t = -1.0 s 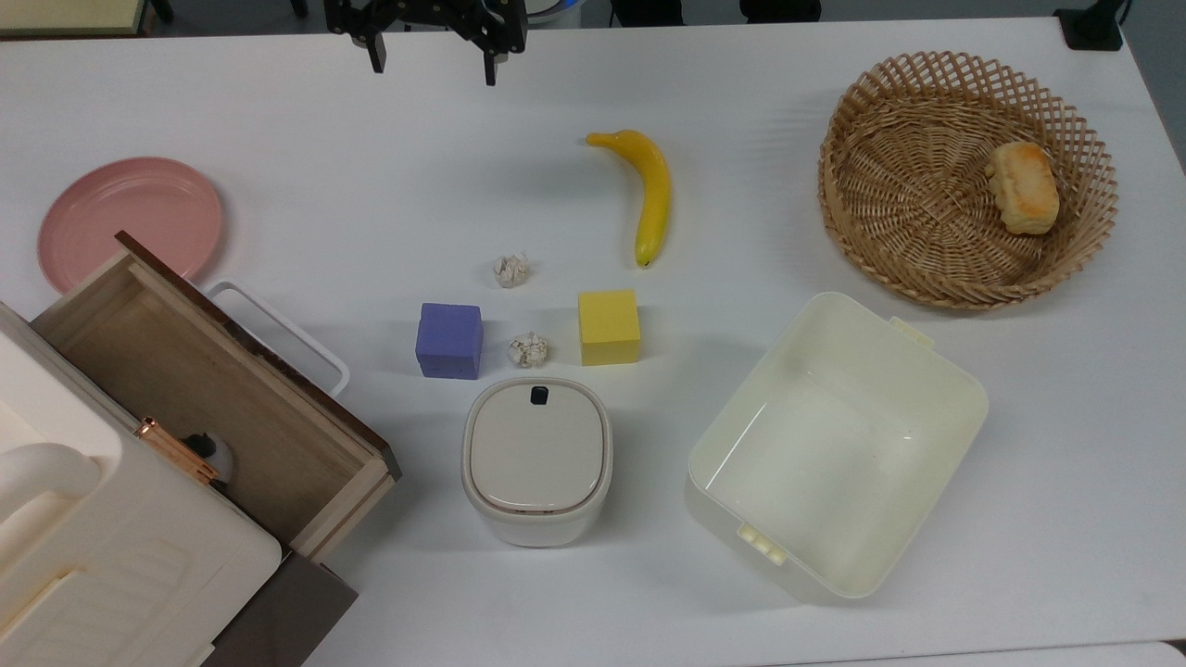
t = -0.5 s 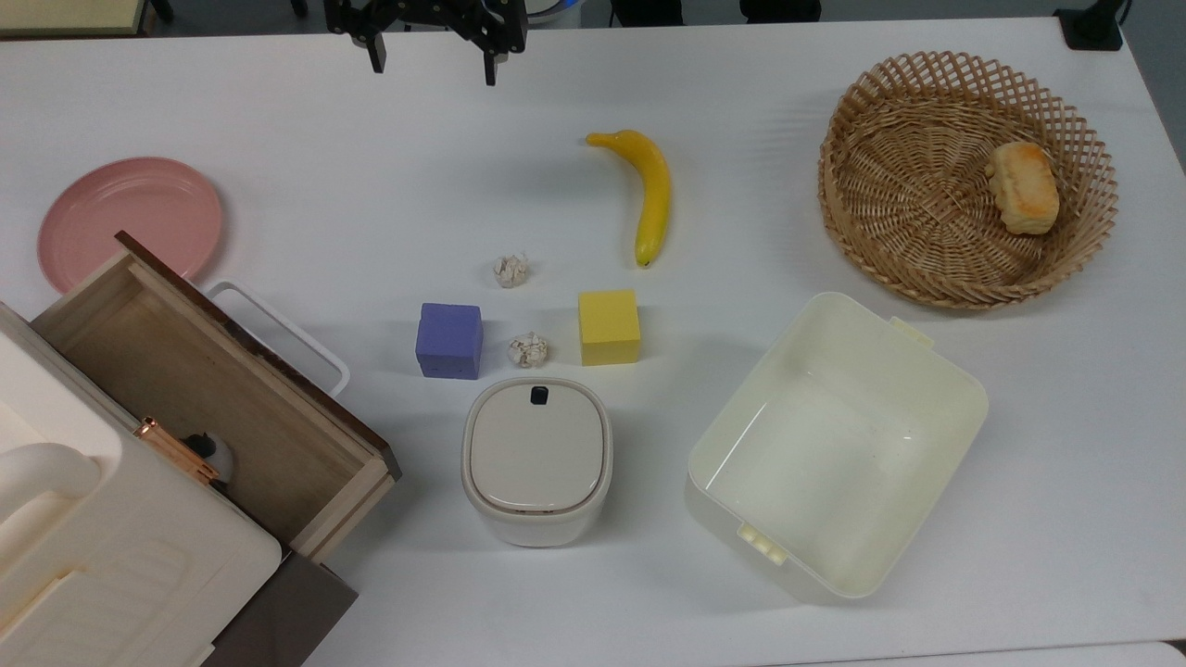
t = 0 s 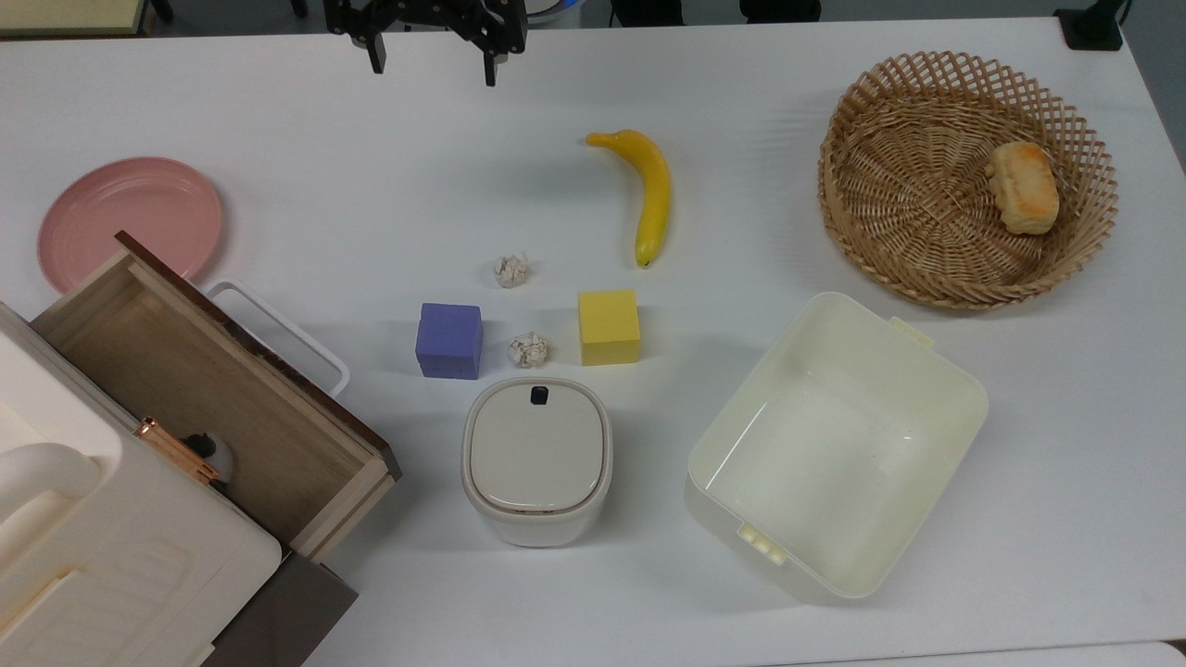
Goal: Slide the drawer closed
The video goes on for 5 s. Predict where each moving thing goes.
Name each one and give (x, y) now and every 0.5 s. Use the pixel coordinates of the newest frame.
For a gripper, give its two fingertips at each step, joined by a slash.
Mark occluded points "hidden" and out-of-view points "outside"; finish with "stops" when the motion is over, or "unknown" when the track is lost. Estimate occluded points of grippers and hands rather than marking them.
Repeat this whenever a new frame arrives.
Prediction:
wooden drawer with white handle: (196, 415) (196, 415) (196, 415) (196, 415) (196, 415) (196, 415) (196, 415) (196, 415) (155, 444) (102, 485) (97, 491)
gripper: (386, 68)/(488, 79) (409, 81)/(467, 88) (439, 89)/(440, 90) (439, 98)/(440, 98) (393, 148)/(394, 148) (336, 246)/(336, 246) (307, 311)/(307, 312) (302, 329)/(303, 330) (267, 362)/(268, 363) (213, 412)/(214, 412) (211, 418)/(212, 419)

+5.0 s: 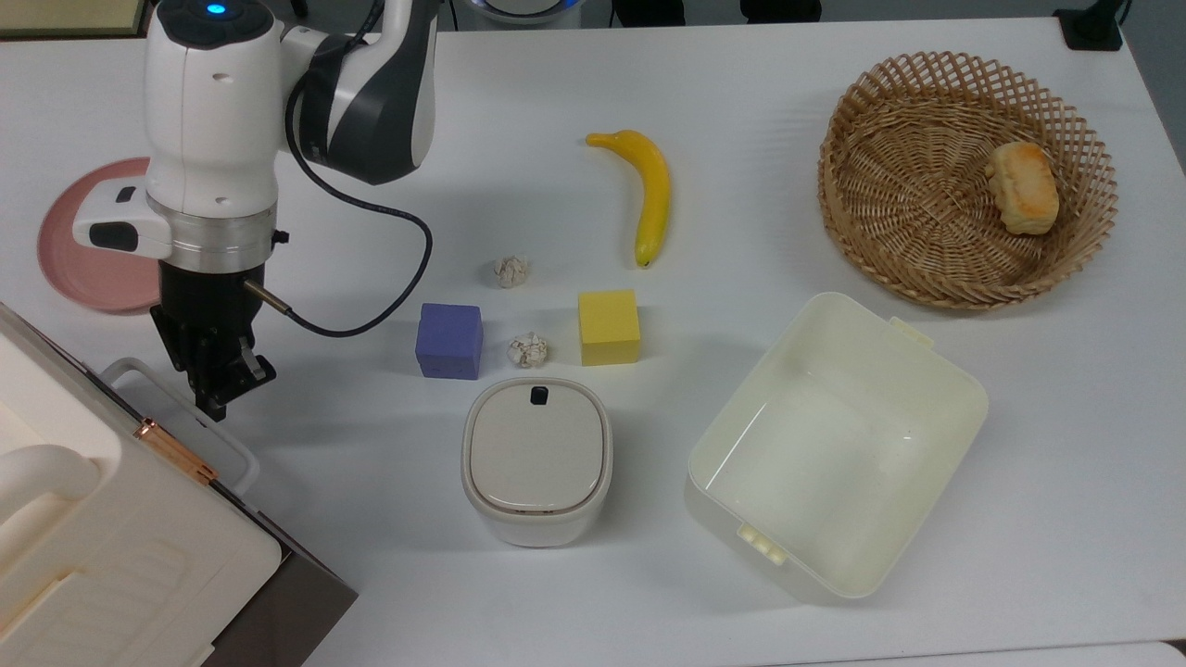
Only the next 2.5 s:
gripper: (211, 418)/(212, 419) (280, 415)/(281, 415) (403, 296)/(404, 297) (441, 201)/(442, 201) (431, 88)/(446, 90) (399, 65)/(491, 73)

